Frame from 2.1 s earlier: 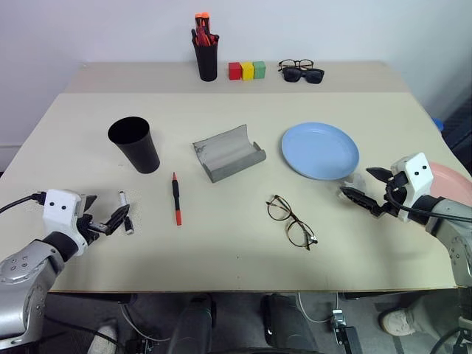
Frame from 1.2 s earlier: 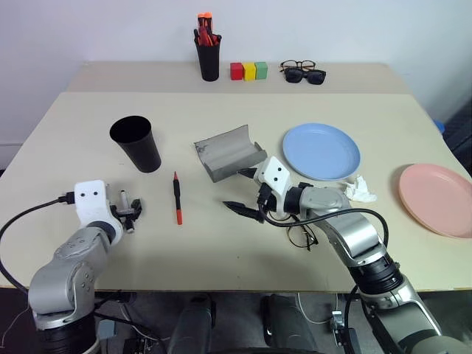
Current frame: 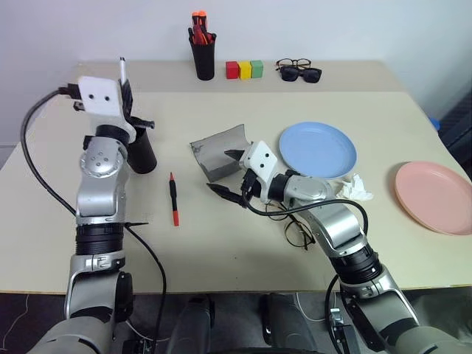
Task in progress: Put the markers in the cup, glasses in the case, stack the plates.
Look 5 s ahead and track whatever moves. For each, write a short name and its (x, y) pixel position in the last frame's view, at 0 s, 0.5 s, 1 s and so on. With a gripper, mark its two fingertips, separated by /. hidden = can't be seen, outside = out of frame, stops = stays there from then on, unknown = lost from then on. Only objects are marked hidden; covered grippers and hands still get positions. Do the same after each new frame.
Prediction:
white marker with black cap: (125, 90) hidden (135, 143) (135, 143) hidden (135, 143) hidden (129, 145) stops
red and black pen: (176, 198) (176, 198) (176, 198) (174, 176) (169, 110) (119, 90) (124, 132) (119, 146) (123, 145) stops
gray glasses case: (229, 153) (229, 153) (229, 153) (229, 153) (229, 153) (229, 153) (229, 153) (224, 153) (228, 169) (230, 184) (229, 184)
round thin-framed glasses: (291, 222) (291, 222) (291, 222) (291, 222) (291, 222) (291, 222) (291, 222) (287, 221) (289, 221) (291, 222) (270, 204)
left gripper: (122, 81)/(128, 80) (112, 109)/(142, 106) (144, 160)/(174, 161) (164, 166)/(191, 167) (165, 99)/(174, 98) (111, 76)/(119, 76) (154, 79)/(184, 93) (216, 153)/(234, 166) (224, 180)/(231, 188) (223, 184)/(227, 198) (203, 179)/(210, 195)
right gripper: (206, 184)/(223, 152) (209, 183)/(227, 151) (220, 188)/(235, 155) (223, 191)/(237, 156) (219, 183)/(234, 149) (189, 168)/(210, 135) (221, 165)/(244, 133) (263, 168)/(287, 140) (275, 191)/(298, 164) (284, 216)/(302, 194) (267, 206)/(278, 191)

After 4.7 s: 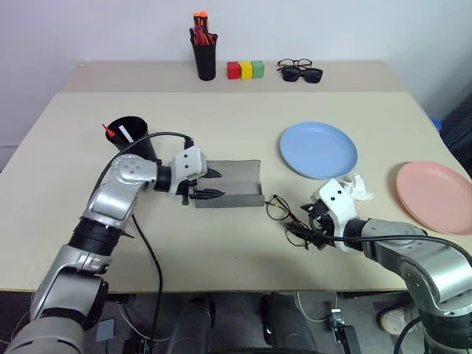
gray glasses case: (229, 184) (229, 184) (229, 184) (230, 186) (225, 192) (222, 205) (222, 212) stops
round thin-framed glasses: (291, 222) (252, 188) (228, 180) (227, 191) (223, 199) hidden hidden hidden hidden hidden hidden
blue plate: (319, 150) (317, 150) (320, 150) (320, 150) (317, 150) (315, 149) (337, 153) (394, 163) (439, 192) stops
left gripper: (222, 176)/(226, 193) (187, 182)/(196, 197) (159, 181)/(172, 195) (195, 152)/(202, 159) (218, 152)/(223, 157) (219, 181)/(223, 187) (227, 185)/(230, 191) (243, 173)/(245, 178) (255, 164)/(257, 170) (244, 167)/(247, 173) (234, 165)/(237, 171)
right gripper: (286, 226)/(301, 207) (251, 188)/(258, 178) (228, 178)/(232, 172) (232, 187)/(240, 159) (252, 189)/(267, 155) (275, 180)/(295, 157) (310, 183)/(323, 171) (363, 193)/(373, 180) (389, 206)/(406, 190) (345, 195)/(359, 186) (402, 190)/(411, 183)

